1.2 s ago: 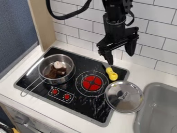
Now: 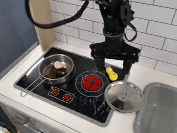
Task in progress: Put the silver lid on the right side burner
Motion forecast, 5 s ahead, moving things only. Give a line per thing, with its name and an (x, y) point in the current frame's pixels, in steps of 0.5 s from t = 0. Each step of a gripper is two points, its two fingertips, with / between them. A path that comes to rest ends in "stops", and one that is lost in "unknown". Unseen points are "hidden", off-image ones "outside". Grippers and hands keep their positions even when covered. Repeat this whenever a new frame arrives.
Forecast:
silver lid: (124, 97) (124, 97) (124, 97) (124, 97) (124, 97) (125, 98) (126, 98) (113, 85) (100, 84) (91, 92) (89, 93)
black robot gripper: (101, 71)/(125, 75) (109, 78)/(130, 90) (109, 87)/(127, 102) (114, 93)/(126, 104) (118, 98)/(125, 104) (119, 99)/(124, 103) (120, 100)/(124, 102) (108, 87)/(112, 89) (95, 87)/(100, 88) (87, 95)/(91, 96) (85, 96)/(90, 98)

